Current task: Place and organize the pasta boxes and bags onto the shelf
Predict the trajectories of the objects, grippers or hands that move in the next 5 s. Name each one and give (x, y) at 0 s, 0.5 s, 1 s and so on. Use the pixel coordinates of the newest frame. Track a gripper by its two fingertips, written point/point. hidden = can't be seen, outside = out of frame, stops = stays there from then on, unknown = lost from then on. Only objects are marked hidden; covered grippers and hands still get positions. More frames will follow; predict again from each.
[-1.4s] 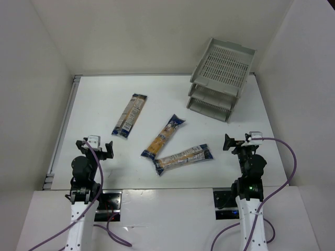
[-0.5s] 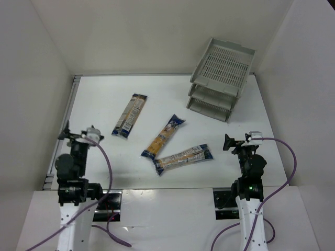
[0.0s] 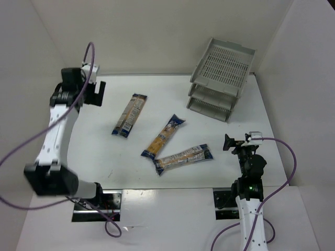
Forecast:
blue and yellow spaghetti bag: (129, 116) (130, 116) (131, 117) (131, 118) (131, 118) (132, 118) (134, 114) (135, 107) (166, 59) (192, 50) (201, 53)
robot's left gripper: (82, 94)/(101, 99) (118, 103)/(132, 108) (120, 110)/(134, 114) (120, 106)/(135, 110) (122, 112)/(136, 115) (125, 120)/(139, 124) (134, 117)/(135, 118) (132, 112)/(135, 113) (141, 52)/(145, 53) (184, 57)/(188, 59) (193, 62)/(197, 64)
robot's right gripper: (226, 134)/(245, 133) (226, 134)/(245, 133) (226, 134)/(245, 133) (226, 134)/(245, 133) (226, 134)/(245, 133) (226, 134)/(245, 133) (226, 134)/(245, 133) (226, 134)/(245, 133) (226, 134)/(245, 133) (221, 136)/(240, 127) (214, 86)/(230, 79)

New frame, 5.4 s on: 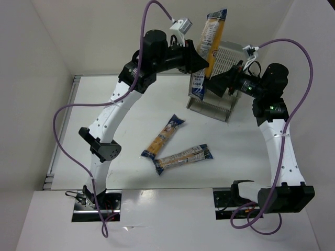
blue and yellow spaghetti bag: (208, 54) (213, 52) (217, 54) (218, 56) (226, 53) (233, 51) (230, 57) (224, 64) stops
robot's left gripper: (205, 62)/(208, 63) (213, 62)/(216, 62) (215, 64)/(219, 65) (209, 60)/(218, 62) (190, 46)/(205, 50) (145, 70)/(162, 73) (140, 102)/(155, 106) (141, 101)/(156, 106) (150, 110)/(163, 119) (154, 132)/(165, 144) (148, 137)/(160, 146)
robot's right gripper: (203, 83)/(211, 78) (202, 81)/(208, 78) (204, 80)/(206, 79) (204, 79)/(206, 79) (214, 70)/(216, 72) (219, 61)/(221, 64) (225, 63)/(228, 67) (233, 58)/(236, 63) (231, 55)/(242, 60) (243, 80)/(262, 83) (240, 83)/(259, 85)

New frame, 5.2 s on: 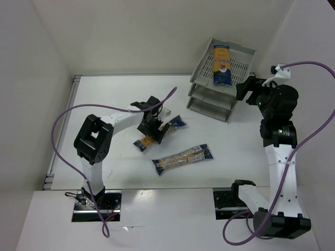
blue and yellow spaghetti bag: (160, 133) (160, 133) (162, 133) (164, 115) (173, 107) (184, 106) (196, 100) (205, 96) (213, 93) (217, 96) (218, 96)
robot's left gripper: (147, 136)/(160, 143) (148, 132)/(160, 142) (152, 140)/(156, 143) (156, 120)/(161, 124) (162, 113)/(167, 115) (175, 110)/(180, 111) (187, 104)/(192, 103) (197, 102)/(202, 100) (204, 100)/(209, 97) (203, 99)/(210, 94) (192, 103)/(203, 95)
robot's right gripper: (238, 84)/(256, 86) (236, 84)/(255, 85) (235, 83)/(252, 84) (223, 93)/(235, 91) (216, 106)/(227, 103) (219, 106)/(231, 102) (220, 106)/(232, 101) (222, 102)/(235, 98) (221, 103)/(233, 98) (222, 104)/(236, 100) (228, 107)/(230, 106)

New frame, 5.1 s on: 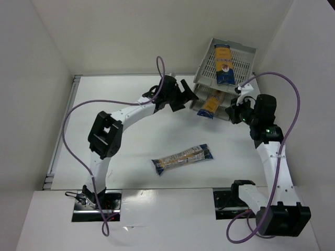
blue and yellow spaghetti bag: (218, 96) (218, 96) (219, 93) (221, 85) (222, 81) stops
blue and yellow spaghetti bag: (183, 158) (183, 158) (183, 158) (183, 158) (183, 158) (183, 158) (183, 158) (184, 157) (190, 145) (198, 131) (203, 121)
robot's left gripper: (186, 107)/(198, 99) (147, 115)/(162, 111) (139, 119)/(154, 116) (136, 117)/(152, 113) (141, 117)/(156, 121) (164, 143)/(168, 159) (170, 152)/(174, 167) (180, 158)/(180, 161) (192, 146)/(195, 150) (195, 133)/(199, 135) (198, 124)/(203, 124)
robot's right gripper: (225, 109)/(225, 109) (203, 119)/(203, 119) (209, 109)/(209, 109) (216, 100)/(216, 100) (209, 93)/(210, 93) (204, 94)/(222, 85) (249, 90)/(273, 92) (255, 93)/(279, 97) (251, 93)/(274, 95) (249, 92)/(271, 94) (251, 90)/(274, 92)

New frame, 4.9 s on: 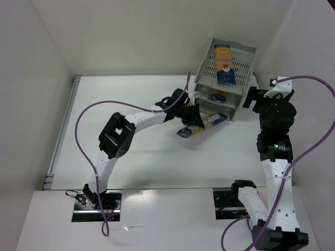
blue and yellow spaghetti bag: (203, 125) (204, 113) (206, 121) (206, 121) (206, 121) (208, 118) (215, 106) (218, 95) stops
robot's left gripper: (199, 126)/(204, 126) (201, 114)/(206, 112) (197, 117)/(208, 114) (172, 118)/(187, 117) (126, 124)/(142, 124) (121, 123)/(138, 122) (121, 125)/(137, 124) (123, 124)/(139, 122) (120, 125)/(136, 124) (107, 131)/(124, 129) (97, 135)/(114, 131)
robot's right gripper: (250, 90)/(273, 92) (250, 89)/(273, 90) (247, 89)/(269, 89) (232, 103)/(232, 103) (186, 137)/(186, 137) (189, 138)/(189, 138) (208, 123)/(208, 123) (212, 110)/(212, 110) (184, 114)/(194, 99) (251, 101)/(273, 97) (269, 142)/(290, 149)

